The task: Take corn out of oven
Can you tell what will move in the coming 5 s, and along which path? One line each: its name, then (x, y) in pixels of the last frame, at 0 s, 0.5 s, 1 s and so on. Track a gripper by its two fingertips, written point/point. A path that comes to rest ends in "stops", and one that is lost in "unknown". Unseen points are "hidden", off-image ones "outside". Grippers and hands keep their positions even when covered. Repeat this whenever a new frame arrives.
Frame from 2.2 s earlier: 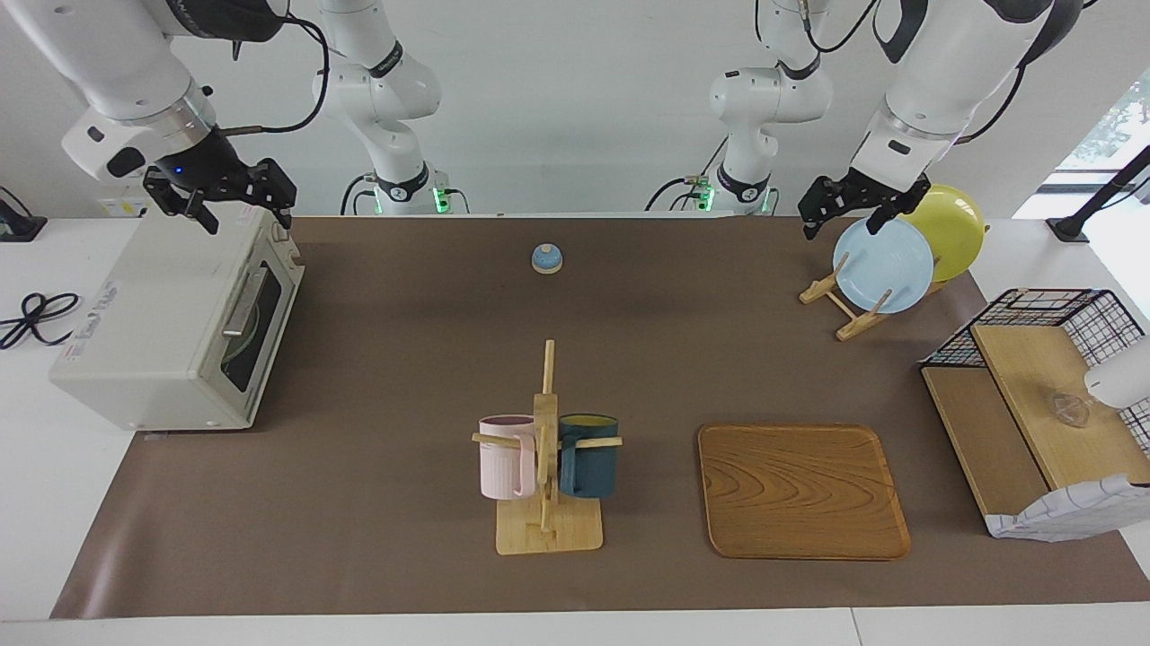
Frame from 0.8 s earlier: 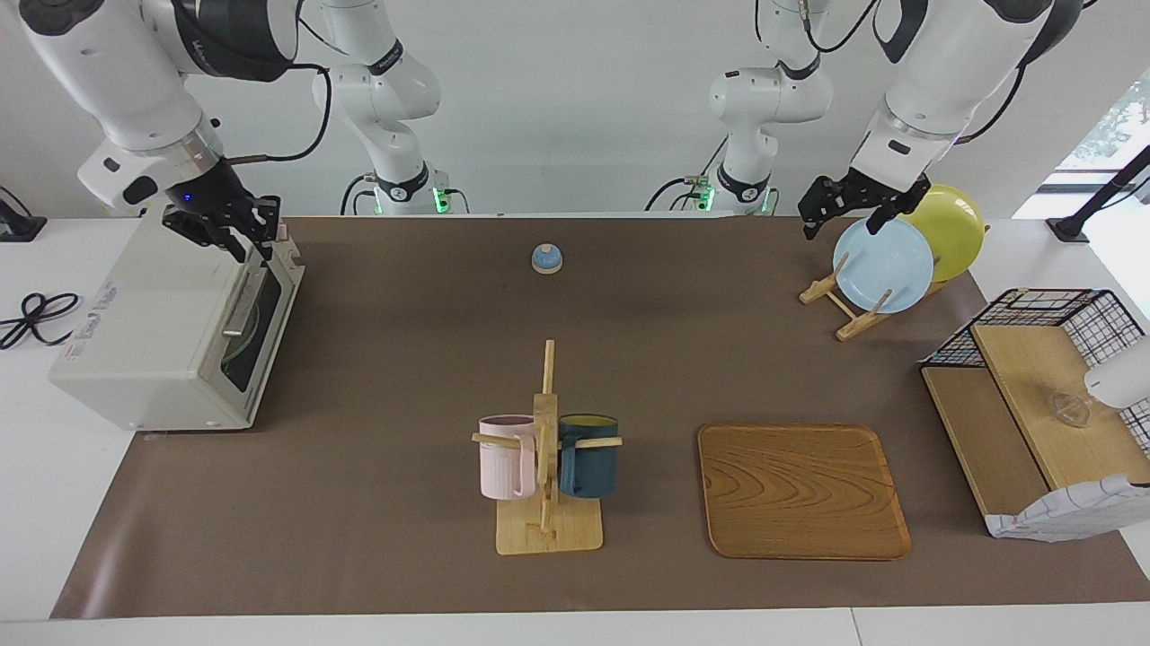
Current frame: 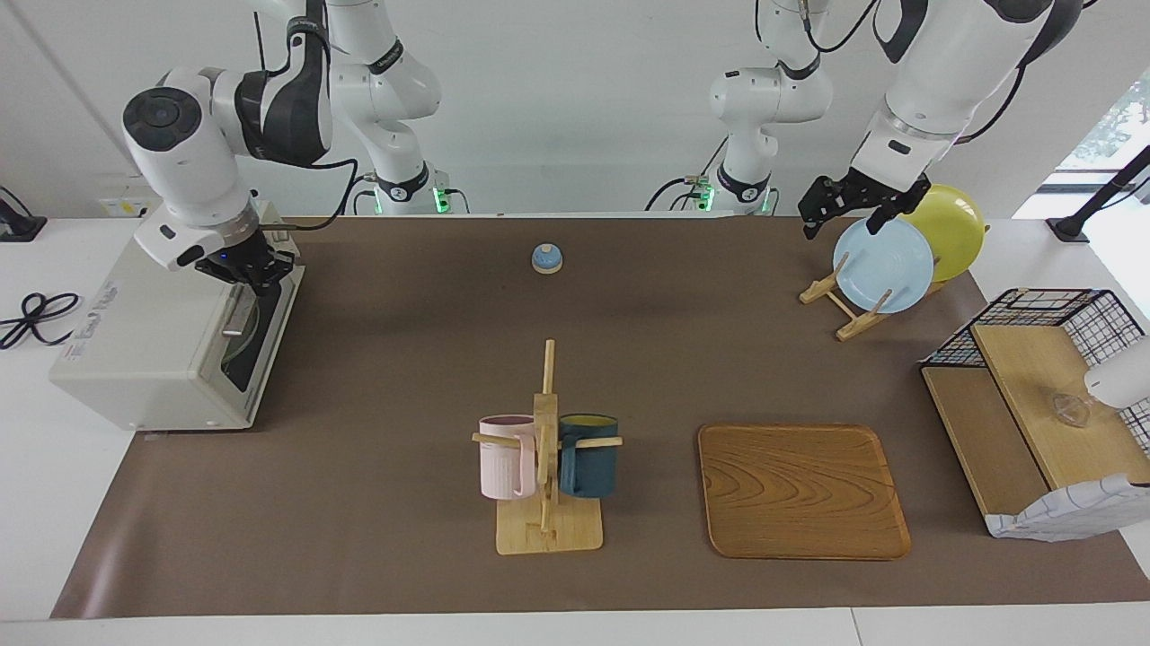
oven door with glass window: (255, 332) (255, 332) (258, 332) (272, 335) (299, 341) (309, 347) stops
light green plate: hidden hidden hidden (235, 330) (242, 330) (248, 330) (253, 330) stops
yellow corn cob: hidden hidden hidden (222, 324) (238, 323) (246, 324) (252, 325) stops
robot's right gripper: (260, 291)/(261, 291) (251, 289)/(251, 289) (253, 291)/(253, 291) (297, 303)/(297, 303) (352, 341)/(352, 341) (361, 349)/(361, 349) (367, 357)/(368, 357) (378, 352)/(391, 350) (309, 316)/(339, 316) (300, 322)/(329, 320) (299, 319)/(315, 318)

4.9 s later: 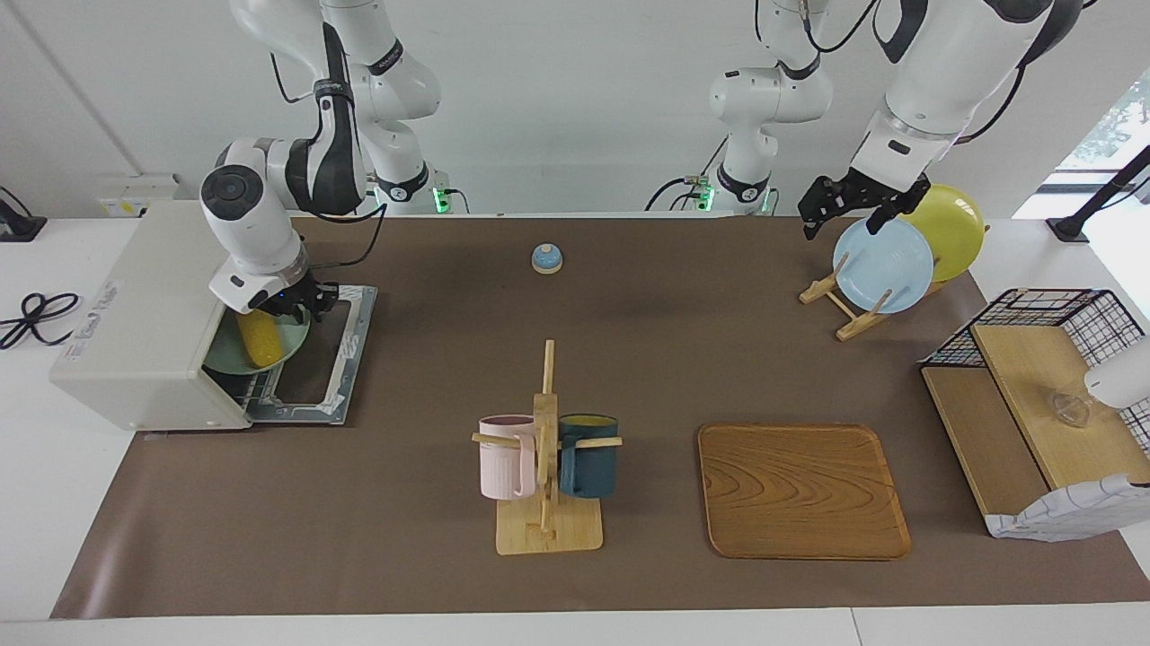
light green plate: (259, 330) (273, 327) (354, 322) (484, 313) (530, 318) stops
yellow corn cob: (257, 325) (269, 322) (342, 316) (475, 310) (518, 315) (533, 316) stops
robot's left gripper: (813, 234)/(871, 228) (813, 234)/(871, 228) (813, 234)/(871, 228) (813, 234)/(871, 228) (813, 234)/(871, 228) (813, 234)/(871, 228) (806, 234)/(864, 229) (732, 250)/(788, 247) (605, 291)/(656, 287) (523, 323)/(569, 315) (523, 336)/(567, 327)
robot's right gripper: (299, 320)/(318, 318) (306, 319)/(308, 318) (402, 306)/(404, 306) (547, 312)/(549, 312) (581, 319)/(583, 319) (543, 323)/(564, 325) (448, 336)/(448, 336) (394, 351)/(394, 351) (376, 351)/(377, 351) (368, 351)/(368, 352) (363, 347)/(363, 347)

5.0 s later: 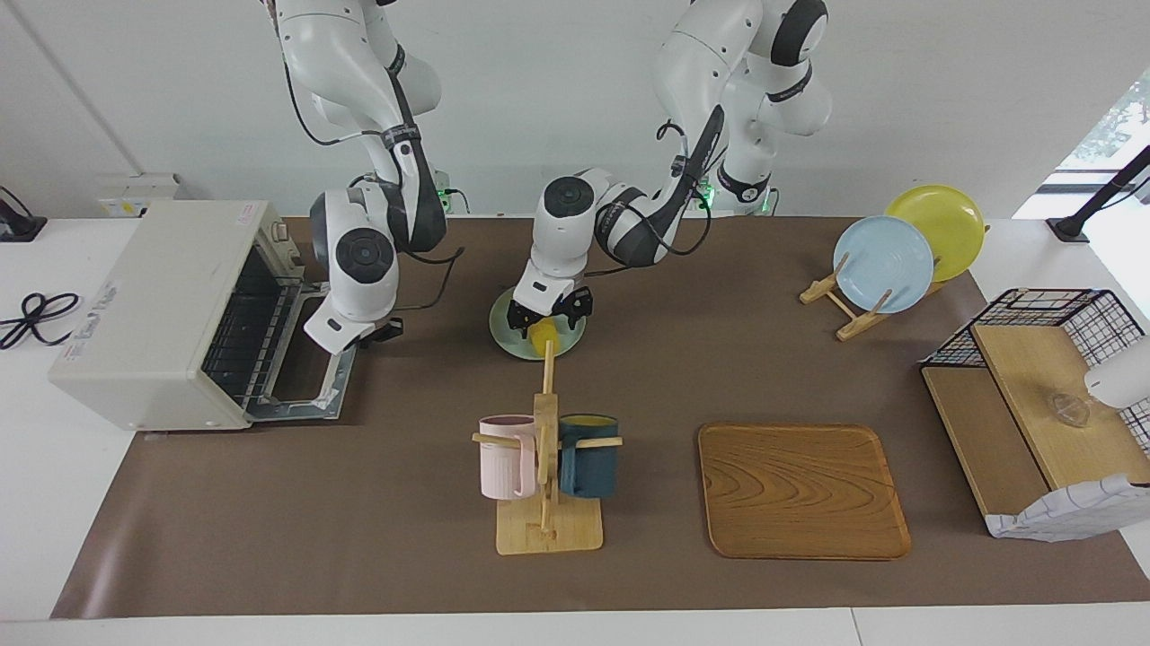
oven door with glass window: (311, 348) (265, 334) (255, 332) stops
yellow corn cob: (541, 318) (548, 320) (571, 339) (727, 397) (779, 443) (798, 470) (790, 478) stops
robot's left gripper: (523, 336)/(566, 327) (530, 337)/(555, 332) (558, 355)/(584, 349) (724, 420)/(753, 415) (775, 471)/(805, 468) (791, 491)/(822, 490) (782, 498)/(812, 498) (776, 493)/(828, 492) (815, 419)/(873, 414) (833, 284)/(893, 277) (818, 220)/(876, 211)
robot's right gripper: (361, 345)/(361, 345) (278, 301)/(278, 301) (244, 281)/(246, 281) (228, 217)/(270, 212) (215, 223)/(278, 215) (211, 224)/(277, 217) (221, 235)/(287, 228) (215, 224)/(282, 219) stops

